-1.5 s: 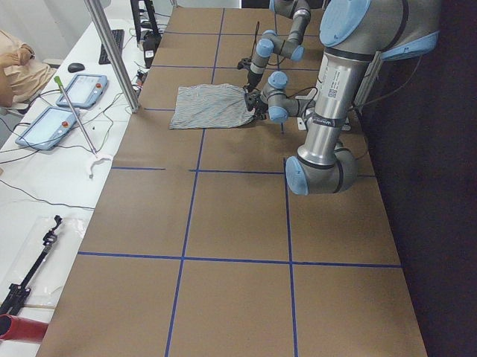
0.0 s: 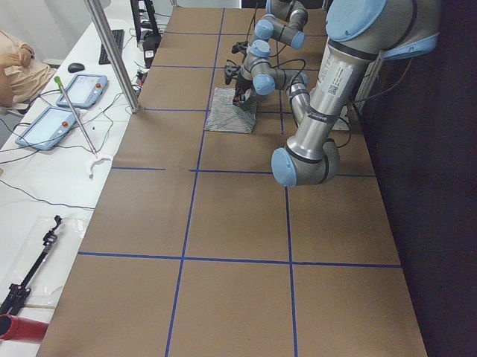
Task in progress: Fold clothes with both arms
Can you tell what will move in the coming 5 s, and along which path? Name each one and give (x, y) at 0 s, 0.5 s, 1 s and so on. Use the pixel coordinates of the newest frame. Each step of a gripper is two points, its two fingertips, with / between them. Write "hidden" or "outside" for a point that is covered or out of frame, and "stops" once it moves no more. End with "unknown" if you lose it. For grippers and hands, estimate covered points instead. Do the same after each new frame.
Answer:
robot's left gripper: (235, 101)/(234, 101) (219, 110)/(219, 110) (217, 119)/(217, 117) (206, 123)/(209, 112) (202, 126)/(207, 112) (202, 126)/(207, 112) (203, 125)/(208, 110) (206, 126)/(210, 112) (219, 128)/(221, 114) (216, 132)/(217, 120) (189, 140)/(192, 128)
robot's right gripper: (240, 85)/(240, 85) (223, 96)/(223, 96) (218, 97)/(219, 96) (216, 99)/(221, 93) (228, 105)/(233, 95) (234, 110)/(237, 98) (216, 103)/(220, 91) (194, 88)/(199, 77) (191, 80)/(196, 71) stops

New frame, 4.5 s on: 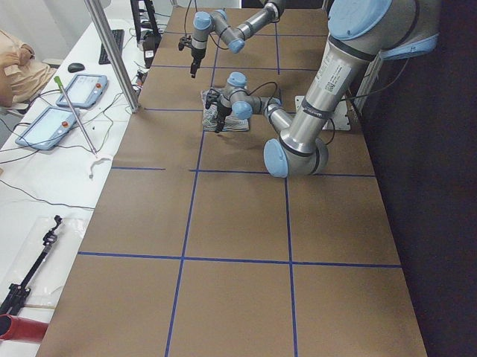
robot's left gripper: (216, 132)/(218, 120) (189, 140)/(192, 128) (187, 134)/(192, 122) (176, 146)/(189, 134) (170, 194)/(184, 177) (174, 233)/(185, 210) (183, 269)/(193, 243) (175, 272)/(186, 244) (178, 271)/(189, 243) (176, 269)/(188, 242) (174, 267)/(186, 241)
robot's right gripper: (194, 78)/(198, 69) (194, 78)/(198, 69) (197, 69)/(200, 60) (209, 40)/(208, 31) (228, 20)/(228, 12) (234, 10)/(237, 5) stops

